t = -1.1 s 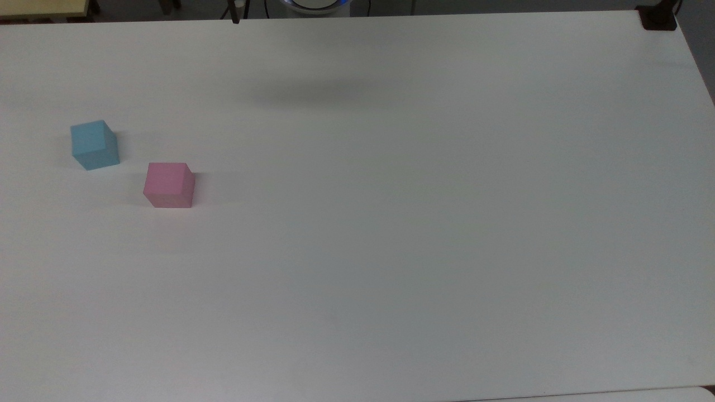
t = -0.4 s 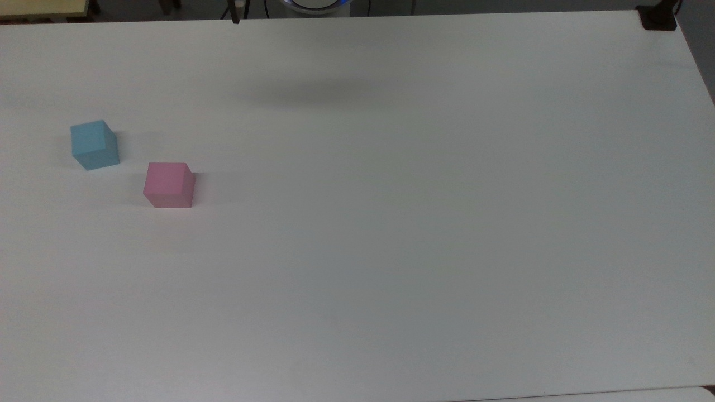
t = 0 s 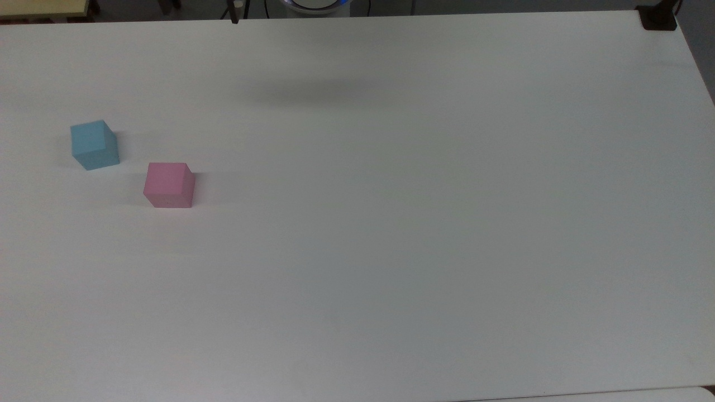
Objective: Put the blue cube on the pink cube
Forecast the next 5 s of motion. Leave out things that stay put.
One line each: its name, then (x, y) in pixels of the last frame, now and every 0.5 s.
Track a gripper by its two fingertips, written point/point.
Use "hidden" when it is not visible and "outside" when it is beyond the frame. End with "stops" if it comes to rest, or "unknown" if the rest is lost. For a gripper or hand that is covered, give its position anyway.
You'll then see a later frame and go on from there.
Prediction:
blue cube: (95, 145) (95, 145) (95, 145) (95, 145) (96, 145) (105, 148) (124, 156) (155, 172) stops
gripper: (169, 11)/(232, 19) (113, 16)/(175, 9) (57, 70)/(114, 60) (66, 115)/(117, 109) (69, 138)/(118, 136) (79, 143)/(112, 142) (107, 154)/(140, 154) (142, 169)/(174, 169) (146, 170)/(177, 170) (138, 167)/(178, 167) (119, 138)/(174, 146)

